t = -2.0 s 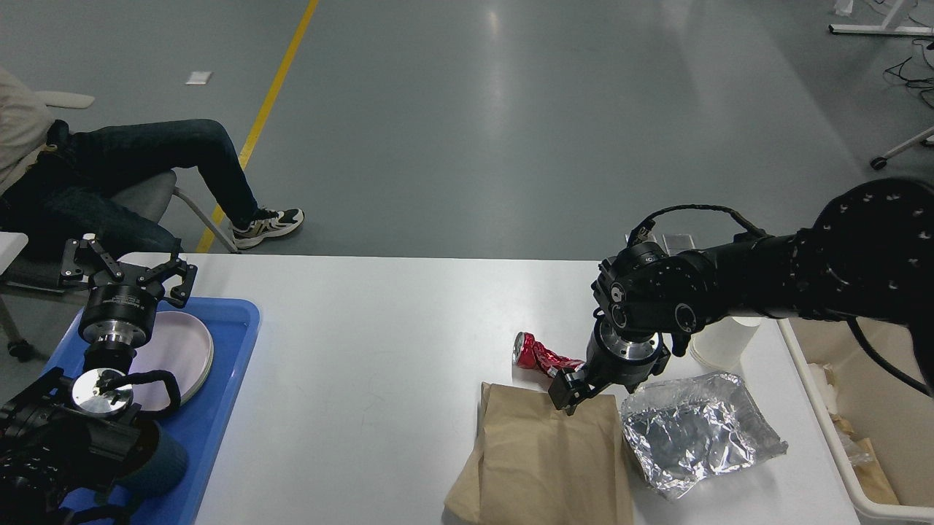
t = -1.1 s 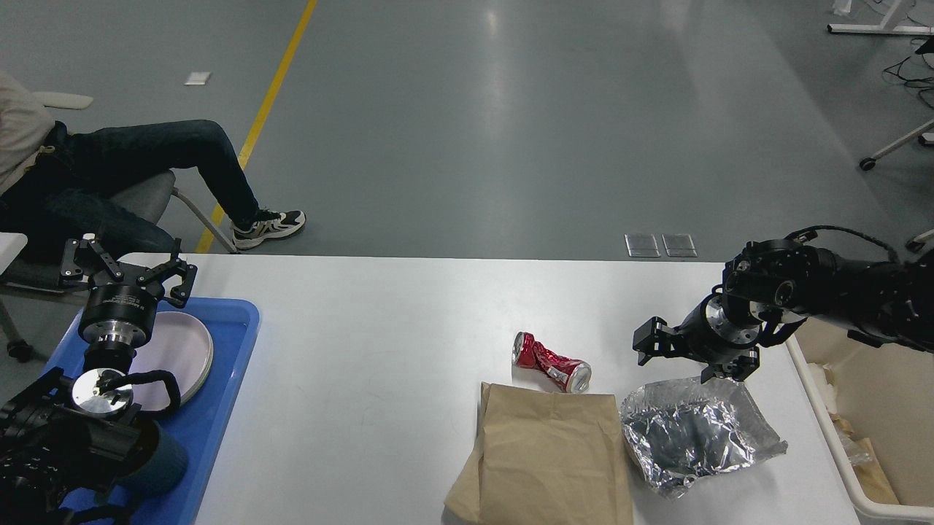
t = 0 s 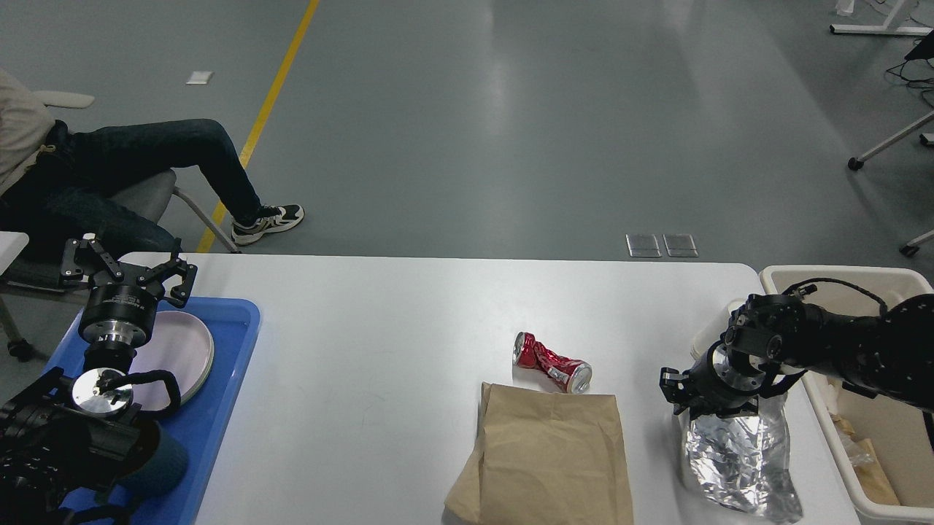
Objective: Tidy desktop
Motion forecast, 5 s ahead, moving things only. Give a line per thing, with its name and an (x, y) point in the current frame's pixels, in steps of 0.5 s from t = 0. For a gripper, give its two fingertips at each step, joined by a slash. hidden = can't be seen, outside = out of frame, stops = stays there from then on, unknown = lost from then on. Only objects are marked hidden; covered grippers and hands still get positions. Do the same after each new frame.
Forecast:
crumpled foil tray: (737, 455) (801, 448) (872, 317) (890, 320) (914, 381) (882, 443) (877, 451) stops
brown paper bag: (546, 459) (546, 459) (546, 459) (546, 459) (546, 459) (546, 459) (546, 459) (546, 459) (546, 459) (551, 459) (558, 442)
robot's right gripper: (685, 412)/(685, 412) (751, 385)/(751, 385) (798, 237)/(798, 237) (850, 207)/(850, 207) (908, 278)/outside (845, 234)/(920, 246) (674, 240)/(749, 228) (598, 390)/(665, 387) (578, 441)/(639, 449) (574, 434)/(630, 447) (593, 449)/(593, 449)

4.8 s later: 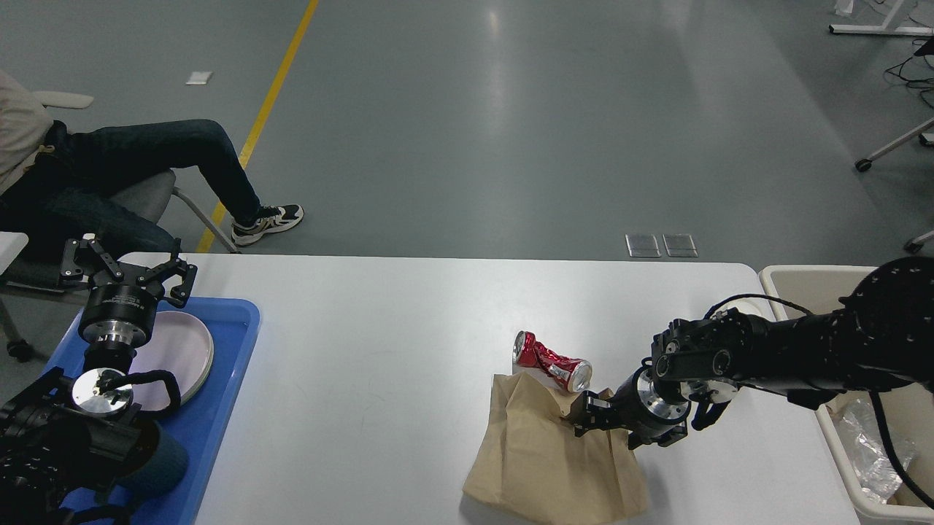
brown paper bag: (555, 456) (563, 420) (573, 377) (638, 240) (824, 260) (877, 379) (883, 439) (883, 440) (883, 440) hidden hidden
robot's right gripper: (596, 437)/(596, 437) (594, 454)/(594, 454) (622, 357)/(622, 357) (716, 218)/(716, 218) (924, 293)/(924, 293) outside (824, 210)/(895, 229) (602, 249)/(665, 251) (550, 355)/(604, 331) (554, 388)/(588, 345) (544, 365)/(576, 325)

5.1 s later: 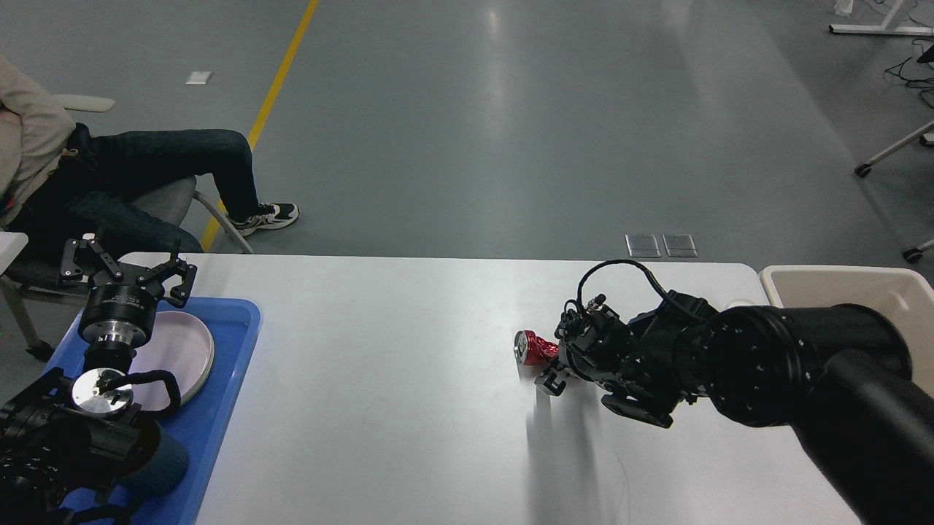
crushed red can: (555, 354) (556, 354) (570, 330) (629, 236) (787, 218) (881, 349) (841, 430) hidden hidden hidden hidden
robot's right gripper: (543, 366)/(572, 330) (557, 360)/(565, 350) (568, 334)/(568, 334) (605, 232)/(605, 232) (799, 183)/(799, 183) (928, 345)/outside (844, 288)/(914, 309) (687, 276)/(751, 282) (716, 301)/(777, 307) (727, 317)/(767, 322) (742, 320)/(742, 320)

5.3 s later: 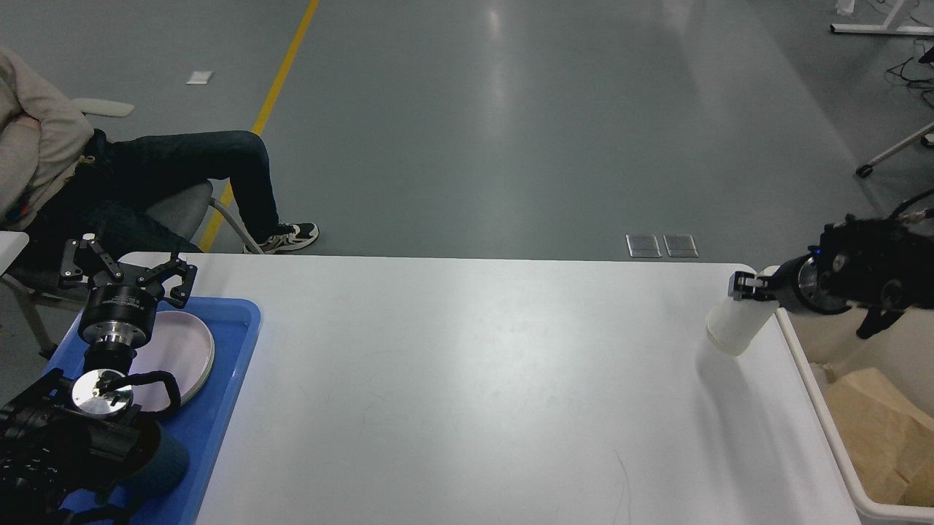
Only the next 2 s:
white paper cup: (744, 314) (812, 305) (918, 330) hidden hidden
robot's right gripper: (753, 290)/(753, 290) (821, 180)/(821, 180) outside (923, 312)/outside (840, 177)/(817, 230)

